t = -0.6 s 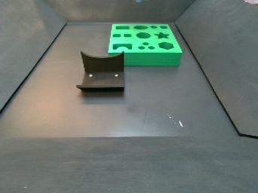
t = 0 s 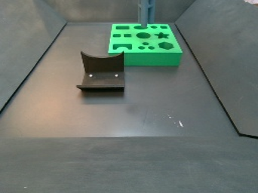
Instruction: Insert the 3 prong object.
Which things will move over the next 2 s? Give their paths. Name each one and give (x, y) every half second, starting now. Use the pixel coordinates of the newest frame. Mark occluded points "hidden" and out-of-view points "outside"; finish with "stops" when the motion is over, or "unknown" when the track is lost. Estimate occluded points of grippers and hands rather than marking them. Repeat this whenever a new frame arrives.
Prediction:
blue three-prong peg: (147, 2) (145, 6) (143, 10) (144, 16) (148, 21)

